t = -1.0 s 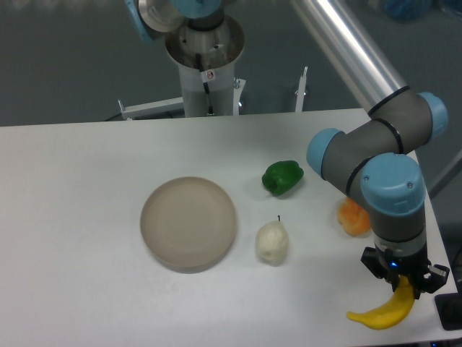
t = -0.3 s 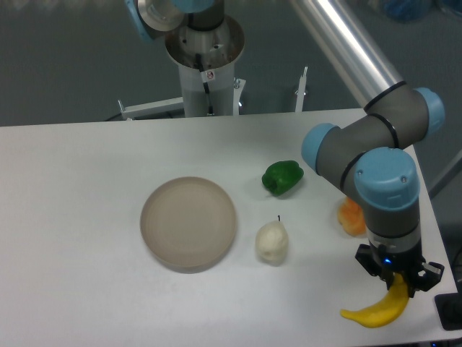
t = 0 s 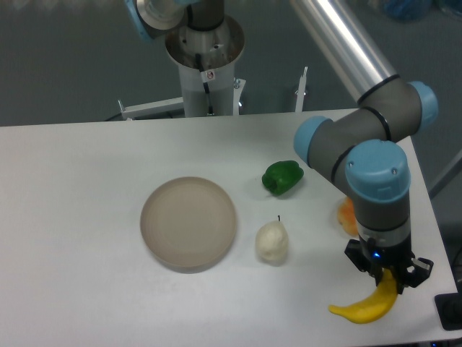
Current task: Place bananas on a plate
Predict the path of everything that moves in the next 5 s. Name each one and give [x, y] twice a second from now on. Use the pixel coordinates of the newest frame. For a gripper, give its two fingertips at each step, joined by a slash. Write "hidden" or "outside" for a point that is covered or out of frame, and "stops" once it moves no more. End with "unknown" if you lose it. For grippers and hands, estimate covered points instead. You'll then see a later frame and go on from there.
yellow banana: [379, 289] [346, 274] [292, 249] [241, 235] [221, 231] [202, 227] [194, 227] stops
gripper: [401, 292]/[379, 284] [368, 275]/[347, 269] [314, 243]/[294, 239] [249, 227]/[231, 224] [224, 224]/[207, 221] [212, 219]/[196, 215] [209, 223]/[194, 220] [209, 224]/[194, 221] [209, 225]/[194, 221] [222, 228]/[185, 219] [257, 237]/[216, 231]

